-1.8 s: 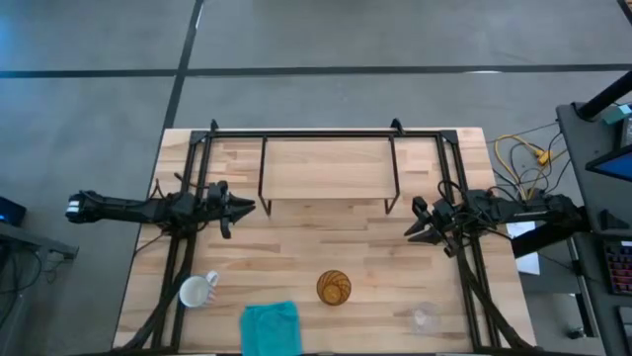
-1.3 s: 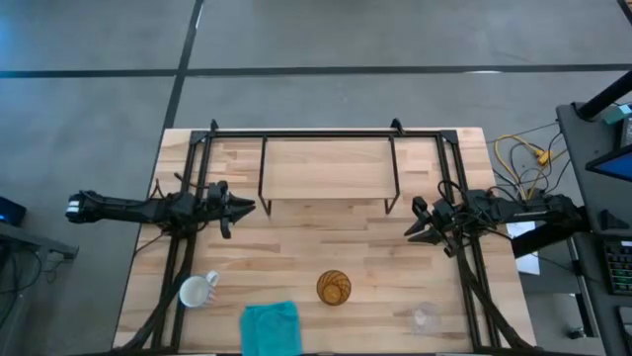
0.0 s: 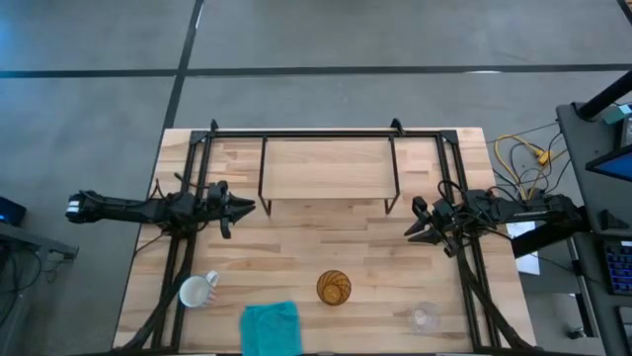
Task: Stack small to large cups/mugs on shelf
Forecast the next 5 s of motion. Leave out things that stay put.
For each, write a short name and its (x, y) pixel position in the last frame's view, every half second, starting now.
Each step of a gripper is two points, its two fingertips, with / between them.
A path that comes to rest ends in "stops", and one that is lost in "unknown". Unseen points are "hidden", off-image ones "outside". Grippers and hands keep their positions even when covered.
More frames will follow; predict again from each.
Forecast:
robot's left gripper: (255, 205)/(256, 208) (255, 205)/(256, 208) (255, 204)/(256, 207) (253, 205)/(253, 209) (275, 194)/(275, 199) (313, 190)/(313, 195) (317, 190)/(317, 196) (301, 205)/(299, 209) (283, 207)/(282, 212) (282, 204)/(281, 209) (276, 202)/(275, 207)
robot's right gripper: (406, 239)/(404, 235) (400, 224)/(398, 220) (398, 197)/(398, 196) (419, 204)/(416, 201) (426, 210)/(422, 206) (464, 211)/(457, 207) (463, 210)/(455, 205) (406, 227)/(402, 224) (437, 282)/(438, 278) (436, 312)/(438, 307) (432, 310)/(433, 305)

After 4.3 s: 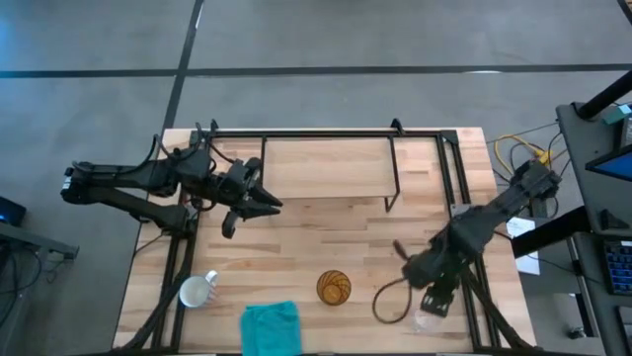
clear glass cup: (425, 318) (425, 318) (425, 318) (425, 318) (425, 318) (413, 290) (381, 225) (375, 203) (369, 180) stops
robot's left gripper: (282, 204)/(280, 209) (280, 203)/(278, 208) (273, 201)/(271, 206) (274, 201)/(272, 206) (274, 201)/(272, 206) (274, 201)/(272, 206) (276, 199)/(274, 204) (301, 178)/(302, 183) (331, 165)/(333, 169) (344, 166)/(345, 170) (349, 170)/(351, 173)
robot's right gripper: (441, 305)/(443, 301) (431, 312)/(433, 307) (428, 305)/(429, 300) (426, 301)/(427, 296) (427, 297)/(427, 297) (430, 279)/(430, 279) (410, 222)/(410, 222) (395, 180)/(395, 180) (377, 162)/(377, 162) (385, 162)/(385, 162) (384, 165)/(384, 165)

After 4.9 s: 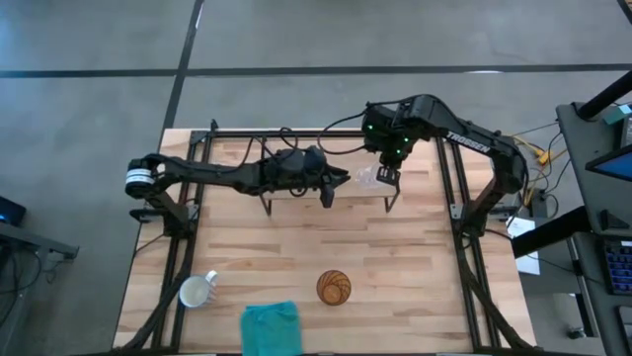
robot's left gripper: (349, 170)/(350, 174) (353, 165)/(354, 168) (362, 172)/(364, 175) (368, 174)/(370, 177) (368, 175)/(369, 178) (368, 174)/(370, 177) (368, 174)/(369, 177) (352, 171)/(354, 174) (299, 198)/(299, 202) (257, 252)/(259, 255) (230, 291)/(234, 294)
robot's right gripper: (384, 165)/(384, 165) (384, 165)/(384, 165) (384, 165)/(384, 165) (383, 164)/(383, 164) (380, 162)/(380, 162) (378, 157)/(379, 154) (373, 155)/(374, 151) (373, 172)/(374, 168) (373, 216)/(373, 211) (361, 230)/(361, 225) (366, 228)/(366, 224)

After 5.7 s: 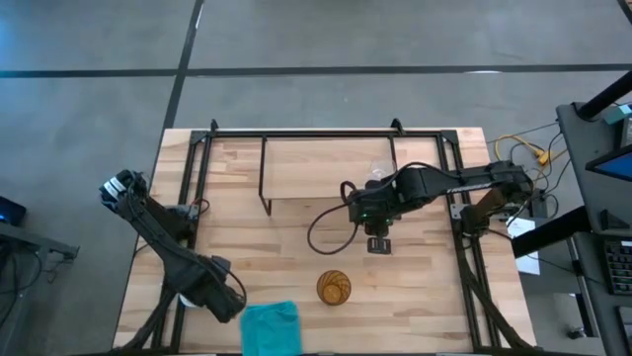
white patterned mug: (199, 291) (199, 291) (197, 290) (195, 288) (194, 288) (196, 288) (196, 285) (222, 277) hidden (280, 198) (298, 182)
robot's left gripper: (206, 304)/(211, 307) (205, 295)/(210, 297) (207, 297)/(212, 299) (206, 295)/(210, 297) (201, 291)/(206, 293) (205, 294)/(210, 296) (206, 295)/(207, 295) (232, 294)/(232, 294) (263, 236)/(263, 236) (296, 204)/(296, 204) (312, 184)/(312, 184)
robot's right gripper: (365, 229)/(365, 224) (365, 229)/(365, 224) (364, 229)/(364, 225) (364, 229)/(364, 225) (364, 230)/(364, 225) (363, 230)/(363, 225) (361, 230)/(361, 225) (361, 230)/(361, 225) (355, 225)/(355, 221) (354, 224)/(354, 219) (352, 210)/(353, 205)

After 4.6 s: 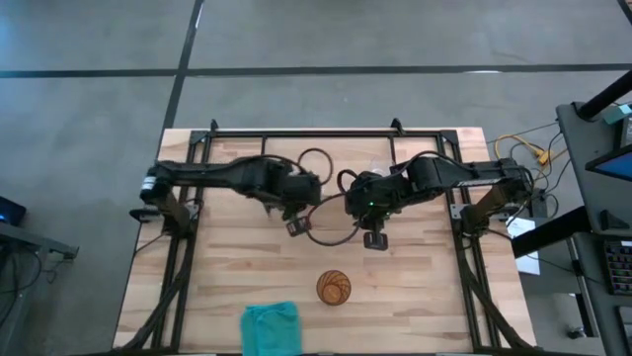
white patterned mug: (280, 198) (302, 178) (309, 173) (313, 172) (316, 171) (316, 171) (316, 171) (316, 170) stops
robot's left gripper: (303, 200)/(303, 200) (311, 183)/(311, 183) (311, 180)/(311, 180) (310, 178)/(310, 178) (305, 178)/(305, 178) (305, 178)/(305, 178) (306, 178)/(306, 178) (306, 179)/(306, 179) (307, 179)/(307, 179) (314, 171)/(314, 177) (309, 155)/(310, 161)
robot's right gripper: (354, 224)/(354, 219) (351, 201)/(352, 196) (335, 185)/(337, 180) (334, 185)/(336, 181) (332, 184)/(335, 180) (331, 184)/(335, 178) (326, 178)/(330, 172) (325, 176)/(328, 171) (327, 176)/(329, 173) (330, 176)/(333, 173) (337, 175)/(340, 173)

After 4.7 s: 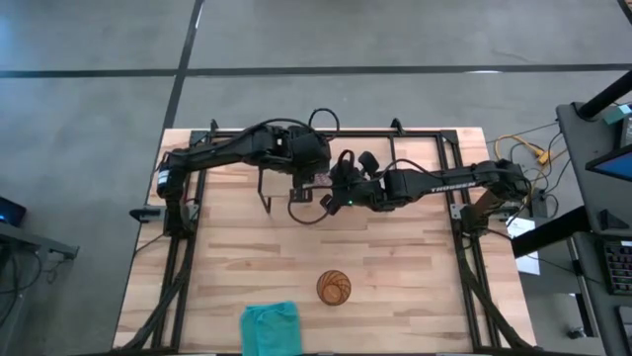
robot's left gripper: (314, 164)/(314, 170) (301, 151)/(302, 157) (275, 141)/(277, 147) (273, 140)/(276, 145) (273, 139)/(275, 144) (269, 139)/(271, 145) (267, 150)/(269, 155) (279, 213)/(282, 218) (327, 276)/(331, 280) (325, 287)/(329, 291) (323, 282)/(327, 286)
robot's right gripper: (331, 176)/(334, 173) (337, 175)/(340, 173) (341, 177)/(344, 175) (340, 178)/(344, 175) (338, 174)/(343, 170) (333, 187)/(337, 182) (348, 245)/(349, 240) (365, 246)/(366, 242) (392, 257)/(392, 252) (410, 277)/(409, 272) (410, 278)/(409, 272)

